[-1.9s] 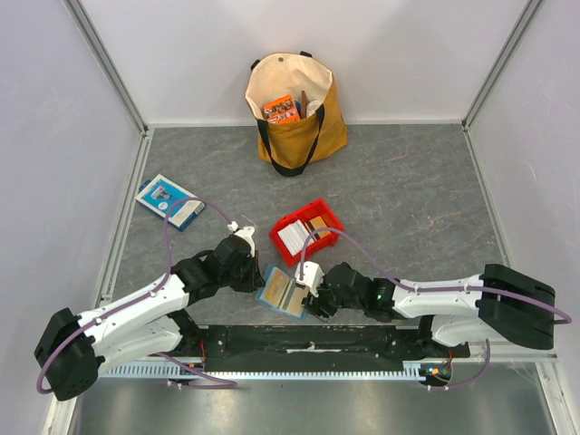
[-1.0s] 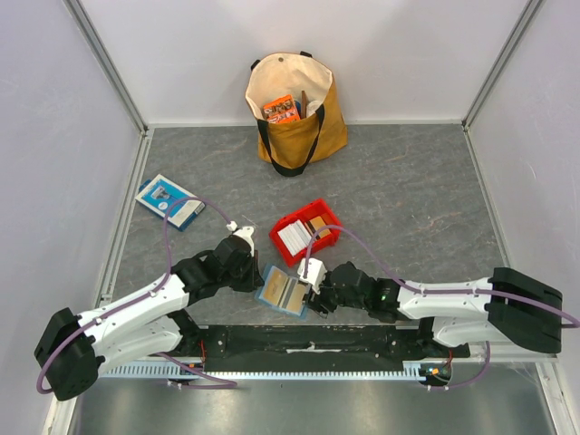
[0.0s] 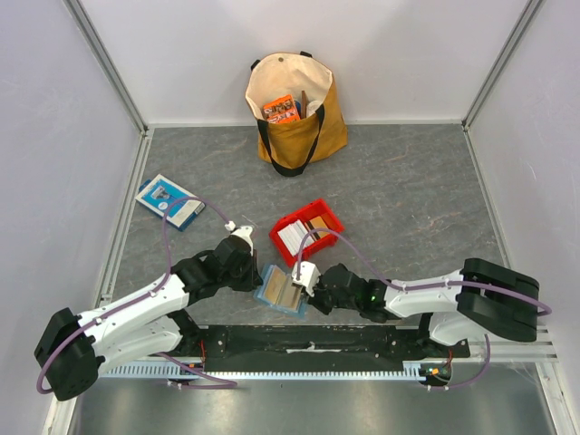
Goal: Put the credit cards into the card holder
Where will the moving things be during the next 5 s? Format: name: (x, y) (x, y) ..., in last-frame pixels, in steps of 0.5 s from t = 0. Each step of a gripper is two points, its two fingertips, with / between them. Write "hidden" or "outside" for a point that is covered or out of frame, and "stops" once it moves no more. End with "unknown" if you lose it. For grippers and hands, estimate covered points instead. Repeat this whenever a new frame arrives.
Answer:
blue card holder: (283, 291) (281, 290) (281, 287) (287, 284) (291, 287) (295, 289) (297, 293) (299, 294) (299, 294) (302, 294) (305, 295)
robot's left gripper: (261, 281)/(261, 281) (255, 283)/(255, 283) (256, 281)/(256, 281) (275, 278)/(275, 278) (290, 286)/(291, 286) (291, 293)/(292, 293) (295, 299)/(295, 299) (297, 299)/(297, 299) (284, 291)/(292, 291) (288, 294)/(296, 295) (292, 296)/(298, 296)
robot's right gripper: (303, 298)/(303, 298) (305, 295)/(305, 295) (303, 287)/(303, 287) (299, 285)/(299, 285) (300, 286)/(300, 286) (304, 287)/(304, 287) (304, 295)/(304, 293) (305, 270)/(309, 268) (319, 290)/(319, 290) (315, 296)/(315, 296) (318, 289)/(318, 289)

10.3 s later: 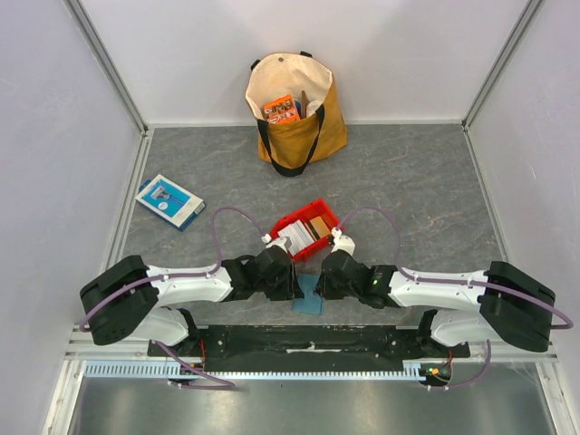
blue card holder: (308, 295) (308, 295) (308, 296) (309, 301) (309, 305) stops
robot's right gripper: (315, 289)/(315, 289) (313, 290)/(313, 290) (313, 292)/(313, 292) (313, 300)/(313, 300) (321, 291)/(323, 291) (316, 309)/(319, 309) (315, 303)/(317, 303) (319, 304)/(320, 304) (319, 305)/(319, 305) (322, 303)/(324, 303) (320, 309)/(322, 308)

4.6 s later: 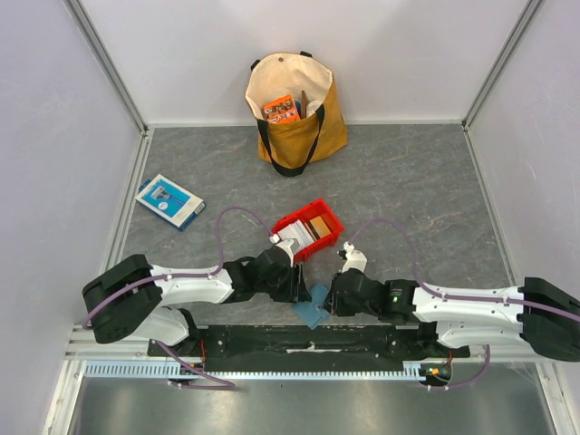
robot's right gripper: (323, 306)/(325, 305) (320, 308)/(322, 308) (323, 306)/(331, 306) (318, 308)/(329, 310) (320, 289)/(331, 290) (324, 291)/(327, 291) (322, 300)/(325, 300) (319, 299)/(322, 299) stops

